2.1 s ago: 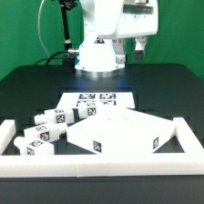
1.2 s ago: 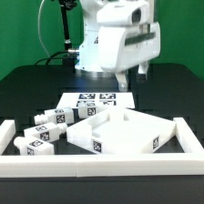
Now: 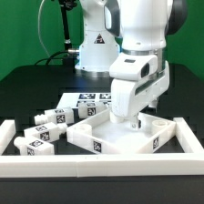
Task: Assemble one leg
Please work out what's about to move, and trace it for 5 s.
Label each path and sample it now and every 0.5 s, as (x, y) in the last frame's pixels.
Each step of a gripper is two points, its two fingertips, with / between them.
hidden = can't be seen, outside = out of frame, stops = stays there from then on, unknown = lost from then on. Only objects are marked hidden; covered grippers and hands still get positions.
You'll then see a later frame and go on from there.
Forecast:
white square tabletop: (122, 133) (122, 133) (122, 133) (123, 133) (130, 135) (137, 137) (142, 138) stops
gripper: (137, 127)/(150, 116) (139, 129)/(150, 120) (144, 125)/(145, 124) (143, 124)/(144, 123) (139, 124)/(139, 122) (137, 126)/(137, 125) (139, 126)/(139, 125) (134, 121)/(132, 112) (109, 113)/(108, 100) (105, 113)/(105, 100) (82, 110)/(83, 98)

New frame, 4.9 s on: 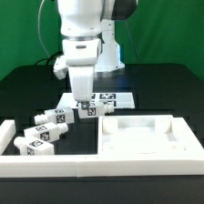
white threaded table leg: (95, 110) (95, 110) (108, 106) (118, 104) (131, 101) (133, 102) (139, 103) (145, 103) (152, 103) (155, 103) (155, 103)
gripper: (83, 108)/(84, 95) (88, 116)/(88, 105) (94, 112)/(93, 106) (114, 110)/(112, 104) (131, 105)/(125, 101) (130, 106)/(124, 102) (140, 108)/(131, 105) (146, 106)/(137, 105) (158, 105)/(148, 105) (163, 106)/(142, 105) (151, 100)/(132, 98)

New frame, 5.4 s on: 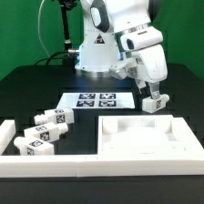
white threaded table leg: (155, 103) (155, 103) (155, 103) (155, 103) (155, 103) (155, 103) (155, 103) (155, 103) (155, 103) (154, 103) (155, 87)
gripper: (155, 98)/(145, 95) (155, 92)/(159, 87) (153, 94)/(170, 86) (147, 91)/(173, 84) (149, 89)/(177, 85) (144, 91)/(169, 90) (142, 90)/(167, 89) (142, 92)/(165, 93) (139, 97)/(161, 101) (146, 100)/(159, 102) (148, 83)/(159, 84)

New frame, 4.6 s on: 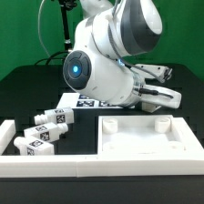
white threaded table leg: (154, 103) (155, 83) (152, 84) (150, 79) (152, 84) (158, 89) (167, 93) (169, 98) (178, 106) (175, 115) (174, 120)
gripper: (148, 100)/(157, 101) (148, 77)/(158, 77) (146, 81)/(157, 81) (144, 75)/(157, 73) (139, 81)/(154, 78) (149, 81)/(165, 78) (153, 89)/(170, 86) (146, 91)/(163, 88) (170, 101)/(186, 99) (165, 113)/(181, 110) (163, 114)/(178, 112)

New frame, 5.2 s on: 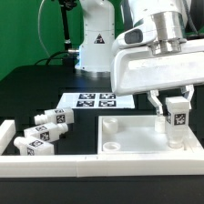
white threaded table leg: (177, 121) (176, 127) (176, 128) (176, 128) (176, 128) (175, 128) (175, 128) (175, 129) stops
gripper: (167, 115)/(182, 112) (166, 122)/(181, 119) (165, 123)/(183, 120) (163, 118)/(199, 112) (157, 124)/(193, 116) (162, 122)/(185, 118) (168, 120)/(184, 120) (172, 120)/(182, 124) (163, 123)/(196, 125) (162, 125)/(200, 121) (162, 128)/(192, 122)

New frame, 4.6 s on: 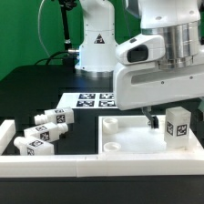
gripper: (158, 128)/(195, 121) (167, 127)/(187, 124) (167, 125)/(184, 126) (168, 124)/(178, 128) (161, 124)/(197, 126) (158, 129)/(195, 123) (167, 128)/(187, 123) (168, 126)/(186, 125) (167, 123)/(181, 127) (169, 122)/(179, 128) (166, 121)/(186, 128)

